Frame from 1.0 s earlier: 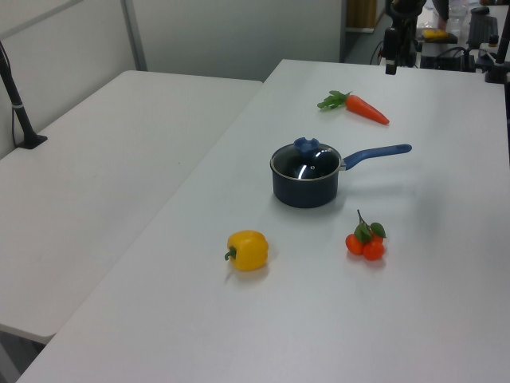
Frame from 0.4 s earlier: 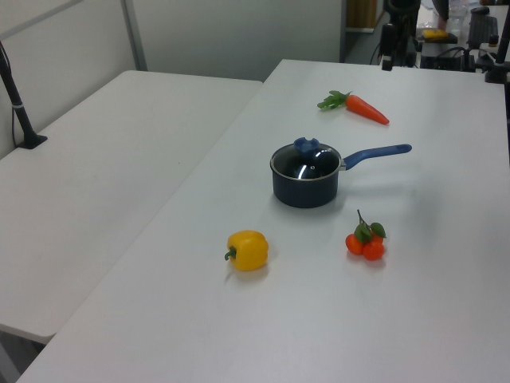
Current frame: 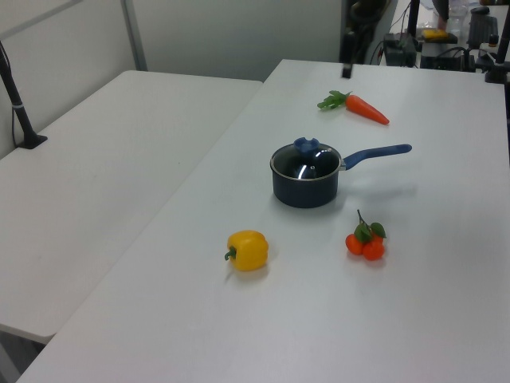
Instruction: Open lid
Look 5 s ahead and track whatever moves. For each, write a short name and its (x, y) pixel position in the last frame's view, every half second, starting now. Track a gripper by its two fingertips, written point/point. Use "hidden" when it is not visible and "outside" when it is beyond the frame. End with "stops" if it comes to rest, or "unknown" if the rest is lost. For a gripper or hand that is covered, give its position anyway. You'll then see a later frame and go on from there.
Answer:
gripper: (357, 66)/(344, 79) (321, 111)/(313, 128) (312, 130)/(305, 147) (310, 137)/(303, 153) (309, 139)/(302, 153) stops

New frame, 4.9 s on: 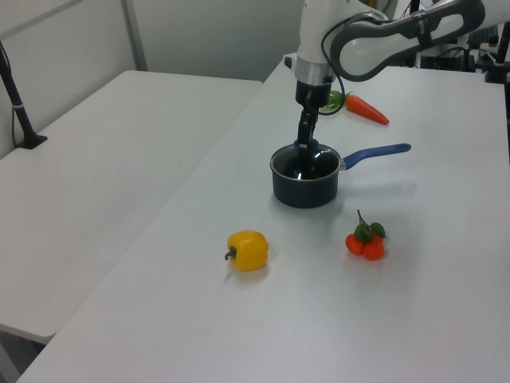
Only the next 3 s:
glass lid with blue knob: (306, 160) (315, 140) (348, 112) (373, 126) (373, 142) (372, 149) (371, 151)
gripper: (307, 143)/(303, 154) (315, 123)/(310, 134) (351, 92)/(344, 101) (382, 105)/(374, 114) (377, 129)/(370, 138) (374, 133)/(367, 143) (376, 126)/(364, 140)

